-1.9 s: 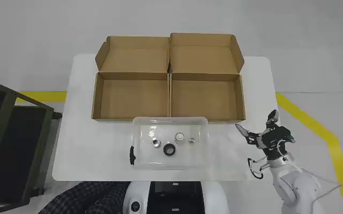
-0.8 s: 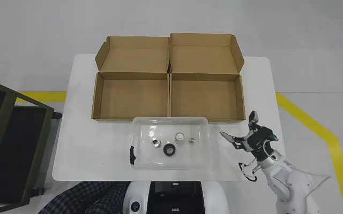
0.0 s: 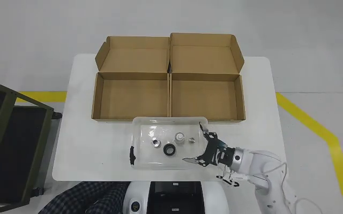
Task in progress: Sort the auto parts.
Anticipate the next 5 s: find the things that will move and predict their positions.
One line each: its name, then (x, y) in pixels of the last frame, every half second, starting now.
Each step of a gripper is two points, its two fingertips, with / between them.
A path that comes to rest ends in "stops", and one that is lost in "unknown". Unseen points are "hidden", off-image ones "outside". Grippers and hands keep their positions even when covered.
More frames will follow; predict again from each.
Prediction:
white plastic bottle: (180, 137) (180, 137) (180, 137) (180, 137) (179, 137) (178, 134) (201, 115) (223, 95) (241, 85) (209, 91) (184, 94)
robot's right gripper: (183, 162)/(196, 125) (174, 160)/(184, 123) (176, 155)/(183, 125) (176, 147)/(181, 129) (175, 142)/(177, 133) (173, 140)/(176, 129) (171, 128)/(176, 115) (206, 107)/(213, 90) (252, 96)/(261, 77) (200, 105)/(208, 88) (176, 103)/(182, 90)

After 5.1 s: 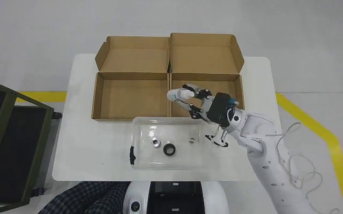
robot's right gripper: (176, 100)/(181, 89) (177, 92)/(183, 83) (178, 95)/(183, 87) (178, 94)/(183, 87) (176, 99)/(186, 86) (173, 107)/(188, 75) (173, 138)/(179, 98) (182, 160)/(182, 121) (186, 162)/(186, 126) (189, 158)/(188, 124) (190, 153)/(189, 129)

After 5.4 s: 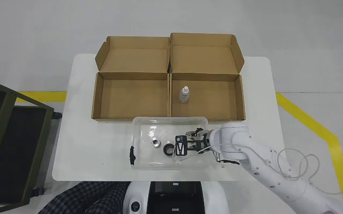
small metal fitting with beige cap: (192, 141) (191, 139) (183, 136) (175, 123) (171, 106) (178, 94) (187, 87) (189, 89) (188, 91) (198, 95) (203, 93)
robot's right gripper: (191, 149)/(190, 133) (191, 144)/(191, 138) (184, 140)/(183, 134) (167, 127)/(169, 120) (166, 111)/(170, 102) (173, 99)/(179, 89) (182, 92)/(189, 81) (183, 93)/(190, 83) (181, 97)/(185, 89) (193, 95)/(197, 89) (200, 93)/(204, 88)

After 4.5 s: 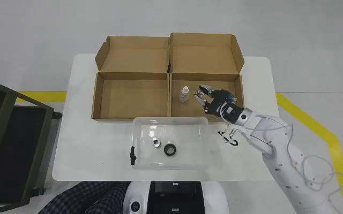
robot's right gripper: (193, 95)/(197, 89) (200, 93)/(204, 88) (195, 95)/(198, 91) (194, 97)/(197, 92) (191, 101)/(199, 91) (192, 97)/(201, 84) (186, 119)/(196, 91) (174, 153)/(178, 121) (174, 165)/(175, 133) (175, 162)/(176, 133) (170, 163)/(170, 134)

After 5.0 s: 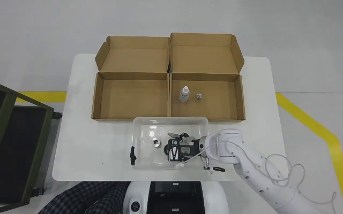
black cylindrical bushing: (170, 149) (169, 146) (168, 143) (166, 135) (163, 125) (160, 114) (181, 102) (203, 93) (210, 90) (182, 95) (164, 97)
robot's right gripper: (170, 163)/(170, 134) (167, 159)/(167, 141) (166, 156)/(166, 140) (158, 149)/(159, 131) (147, 139)/(149, 118) (154, 128)/(161, 103) (174, 116)/(185, 89) (197, 107)/(212, 80) (204, 105)/(219, 78) (177, 107)/(188, 83) (155, 108)/(163, 87)

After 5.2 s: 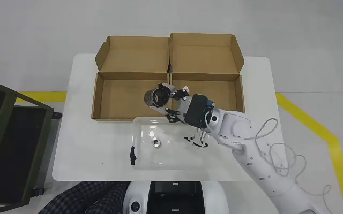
robot's right gripper: (150, 107)/(158, 87) (144, 105)/(151, 88) (145, 102)/(151, 88) (147, 103)/(153, 90) (148, 105)/(154, 93) (149, 107)/(155, 96) (147, 111)/(157, 90) (139, 113)/(150, 86) (144, 138)/(150, 106) (146, 158)/(150, 126) (150, 158)/(154, 129)

